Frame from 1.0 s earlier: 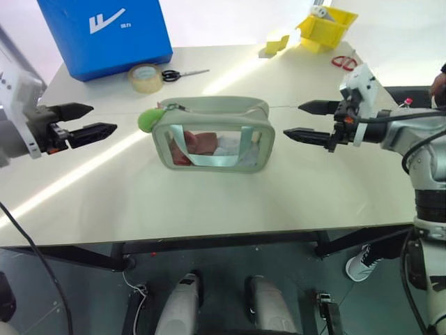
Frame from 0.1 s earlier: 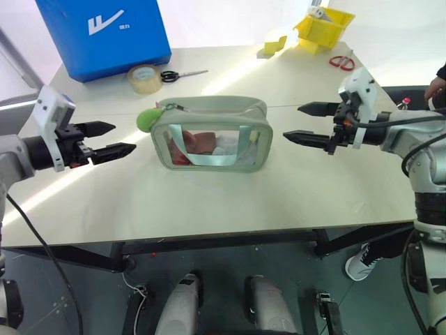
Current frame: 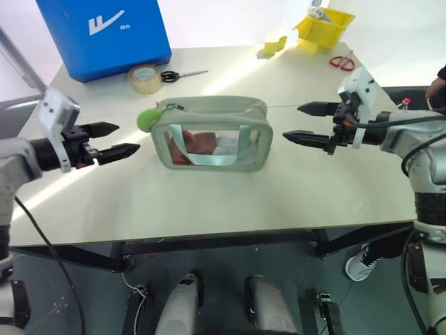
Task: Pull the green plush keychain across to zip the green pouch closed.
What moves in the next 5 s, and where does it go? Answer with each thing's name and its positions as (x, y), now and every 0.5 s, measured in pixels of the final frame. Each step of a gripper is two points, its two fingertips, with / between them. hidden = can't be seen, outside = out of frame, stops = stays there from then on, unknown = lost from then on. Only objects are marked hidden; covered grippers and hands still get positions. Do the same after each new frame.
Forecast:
green plush keychain: (150, 119) (150, 119) (150, 119) (150, 117) (149, 96) (174, 101) (178, 103) (178, 100) (171, 102) (165, 107) (183, 99)
green pouch with clear window: (213, 135) (212, 135) (211, 135) (210, 135) (208, 135) (205, 135) (206, 135) (206, 135) (202, 137) (197, 139) (198, 139)
left gripper: (119, 126)/(140, 146) (129, 119)/(150, 139) (138, 111)/(159, 131) (144, 108)/(160, 124) (148, 88)/(153, 93) (175, 98)/(180, 110) (152, 113)/(164, 136) (157, 127)/(162, 134) (154, 134)/(157, 137) (150, 141)/(153, 144) (151, 141)/(154, 144)
right gripper: (297, 108)/(282, 134) (284, 115)/(272, 132) (270, 121)/(262, 130) (264, 124)/(258, 129) (261, 124)/(255, 130) (258, 125)/(253, 131) (259, 125)/(253, 131) (258, 126)/(252, 133) (220, 112)/(212, 129) (160, 89)/(149, 123) (185, 99)/(179, 111)

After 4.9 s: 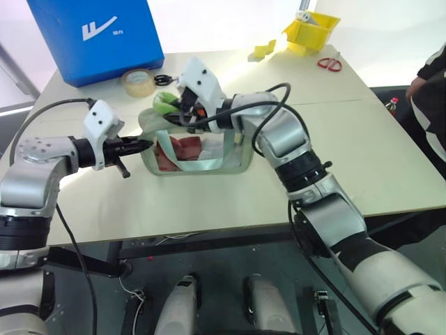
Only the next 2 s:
green plush keychain: (166, 103) (250, 83) (296, 116) hidden (261, 154)
green pouch with clear window: (197, 139) (202, 137) (208, 138) (208, 138) (204, 137)
left gripper: (151, 141)/(153, 144) (155, 141)/(158, 143) (161, 141)/(164, 144) (161, 140)/(164, 143) (157, 140)/(161, 143)
right gripper: (169, 103)/(162, 116) (247, 84)/(245, 89) (285, 123)/(281, 130) (268, 138)/(262, 153) (297, 111)/(282, 135)

